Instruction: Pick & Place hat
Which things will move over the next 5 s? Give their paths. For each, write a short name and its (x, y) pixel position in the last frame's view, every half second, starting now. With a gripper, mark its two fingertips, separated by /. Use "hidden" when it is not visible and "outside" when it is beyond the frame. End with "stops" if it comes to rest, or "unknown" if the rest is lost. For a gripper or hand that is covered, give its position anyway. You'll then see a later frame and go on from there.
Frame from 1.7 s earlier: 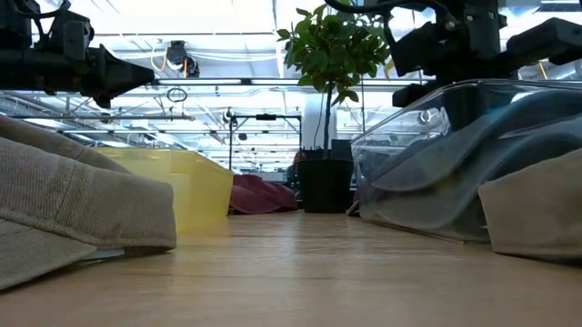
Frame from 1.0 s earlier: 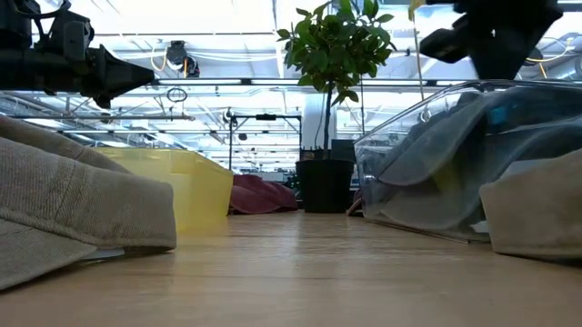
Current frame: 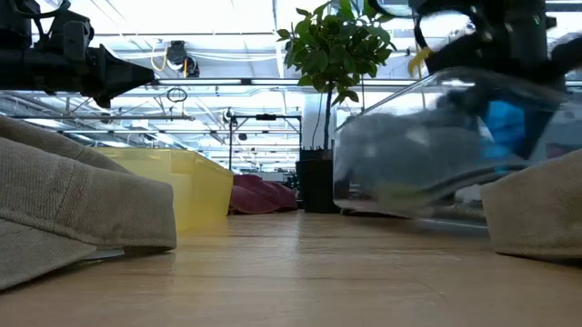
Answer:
clear plastic bin: (466, 150) (451, 161) (446, 165) (446, 165) (454, 167) stops
gray cap: (435, 153) (427, 159) (425, 162) (425, 162) (434, 163) stops
left gripper: (154, 76)/(154, 73) (154, 76)/(154, 73) (154, 76)/(154, 73) (154, 76)/(154, 73) (154, 76)/(154, 73) (154, 76)/(154, 73) (154, 76)/(154, 73) (153, 76)/(153, 72) (153, 74)/(153, 70) (152, 72)/(152, 68) (145, 49)/(145, 45)
right gripper: (517, 157)/(527, 159) (465, 93)/(471, 92) (398, 94)/(403, 92) (387, 136)/(394, 135) (409, 157)/(416, 157) outside outside outside outside (467, 25)/(472, 20) (473, 19)/(478, 15)

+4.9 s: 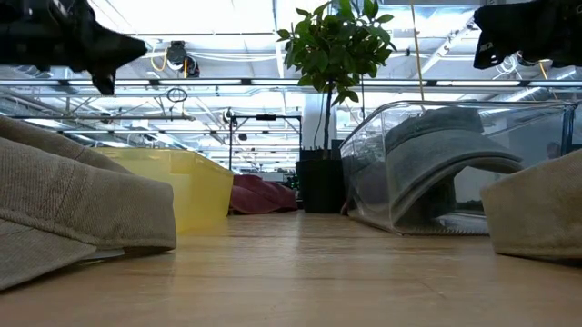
tan cap: (65, 202) (65, 202) (65, 202) (65, 202) (65, 202) (66, 202) (64, 200) (77, 125) (121, 12) (149, 40) (156, 126)
left gripper: (145, 49)/(145, 45) outside outside outside outside outside outside outside outside (140, 29)/(150, 27) (141, 106)/(151, 104)
right gripper: (473, 17)/(477, 13) (474, 25)/(478, 21) (475, 29)/(479, 25) (476, 18)/(480, 14) (476, 18)/(480, 14) (476, 18)/(480, 14) (476, 19)/(480, 15) (475, 23)/(478, 18) stops

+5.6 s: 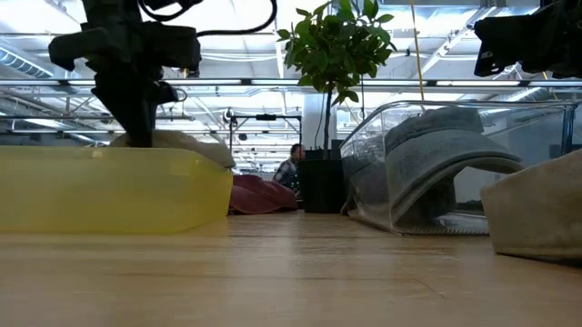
tan cap: (147, 171) (135, 179) (122, 187) (109, 195) stops
tan cap: (542, 207) (542, 207) (542, 207) (542, 207) (542, 207) (542, 207) (542, 207) (542, 207) (538, 211) (538, 214) (511, 25)
left gripper: (141, 159)/(150, 157) (141, 153)/(153, 152) (141, 146)/(156, 147) (141, 140)/(159, 143) outside outside outside outside (559, 186)/(580, 177) (573, 177)/(580, 173) outside
right gripper: (474, 27)/(477, 23) (474, 27)/(477, 23) (474, 27)/(477, 23) (474, 27)/(477, 23) (472, 30)/(475, 25) (469, 32)/(473, 28) (466, 35)/(469, 30) (464, 43)/(467, 39) (455, 90)/(459, 85) (457, 94)/(460, 89) (461, 50)/(465, 45)

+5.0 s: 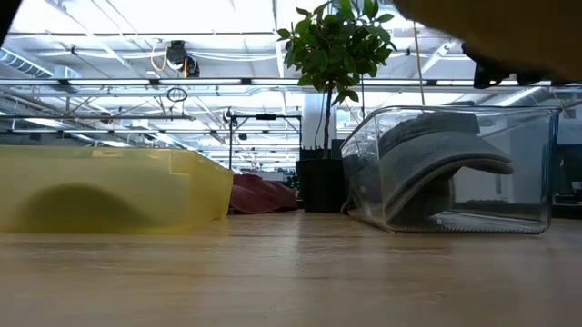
tan cap: (109, 195) (109, 195) (109, 195) (109, 195) (110, 195) (114, 195) (118, 196) (118, 196) (111, 196) (79, 198) (69, 199)
tan cap: (511, 25) (271, 9) (177, 44) (157, 105) (145, 160) (129, 175) (134, 173) (134, 173) (123, 181) (95, 183) (89, 182)
left gripper: outside outside outside (112, 82)/(120, 79) (114, 143)/(123, 140) (115, 154)/(127, 152) (133, 127)/(148, 126) (170, 147)/(177, 145) (152, 174)/(159, 172) (135, 194)/(142, 192) (157, 163)/(166, 161)

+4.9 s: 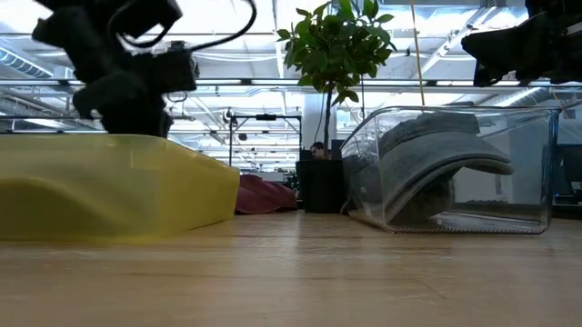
left gripper: (148, 171)/(157, 169) (194, 132)/(200, 130) (216, 123)/(221, 122) (228, 118)/(233, 116) (234, 113)/(239, 111) (236, 125)/(241, 124) (236, 142)/(242, 141) (232, 153)/(242, 152) (232, 153)/(241, 152) (236, 173)/(244, 171) (237, 189)/(244, 187)
right gripper: (461, 44)/(465, 39) (461, 44)/(465, 39) (461, 44)/(465, 39) (461, 39)/(465, 34) (463, 27)/(466, 23) (463, 22)/(467, 18) stops

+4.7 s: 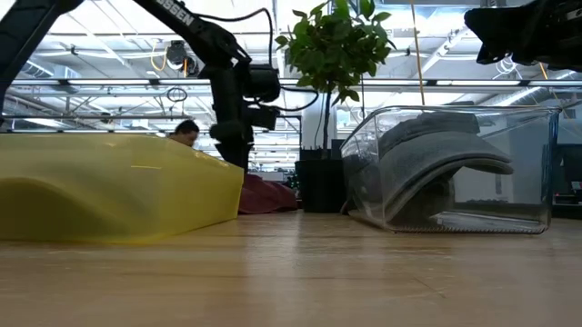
maroon cap: (252, 195) (252, 195) (239, 174) (201, 103) (157, 83) (114, 114) (127, 154) (127, 160) (138, 148) stops
left gripper: (235, 187)/(245, 184) (238, 191)/(244, 189) (231, 166)/(236, 164) (194, 87)/(201, 85) (154, 58)/(162, 56) (114, 89)/(125, 87) (116, 145)/(127, 143) (118, 150)/(133, 146) (136, 108)/(145, 105) (164, 111)/(171, 108) (192, 115)/(197, 110)
right gripper: (465, 18)/(468, 14) (465, 18)/(468, 14) (465, 18)/(468, 14) (465, 18)/(468, 14) (465, 18)/(468, 14) (465, 18)/(468, 14) (465, 18)/(468, 14) (465, 18)/(468, 14) (465, 18)/(468, 14) (454, 37)/(457, 32) (443, 56)/(446, 51)

